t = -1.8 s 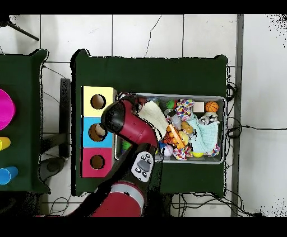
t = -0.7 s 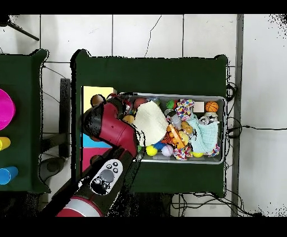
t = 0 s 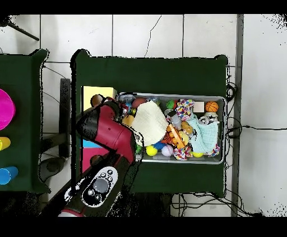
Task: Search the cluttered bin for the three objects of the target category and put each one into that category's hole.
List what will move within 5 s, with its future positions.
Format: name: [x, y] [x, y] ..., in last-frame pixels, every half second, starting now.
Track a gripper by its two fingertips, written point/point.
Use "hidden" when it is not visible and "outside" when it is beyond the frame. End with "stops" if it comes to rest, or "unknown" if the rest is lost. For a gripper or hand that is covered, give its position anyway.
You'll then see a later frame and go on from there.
gripper: [125, 99]/[125, 99] [123, 100]/[123, 100] [129, 100]/[129, 100] [132, 99]/[136, 101] [125, 100]/[133, 105] [123, 101]/[130, 107] [132, 98]/[138, 104] [138, 95]/[144, 102] [134, 92]/[140, 99] [131, 88]/[137, 95] [125, 84]/[131, 90]

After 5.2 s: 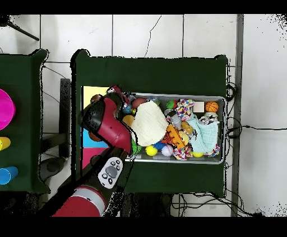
gripper: [125, 84]/[131, 91] [125, 85]/[131, 92] [123, 87]/[129, 94] [122, 88]/[128, 95] [122, 88]/[128, 95] [123, 90]/[130, 97] [124, 91]/[130, 98] stops

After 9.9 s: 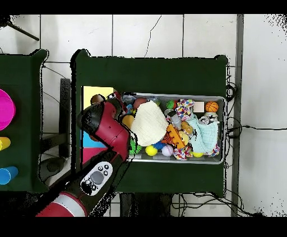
gripper: [125, 93]/[130, 100] [125, 93]/[130, 100] [132, 91]/[137, 98] [130, 92]/[135, 99] [130, 92]/[135, 99] [130, 92]/[135, 99] [129, 92]/[135, 99] [129, 92]/[135, 99] [129, 93]/[134, 99] stops

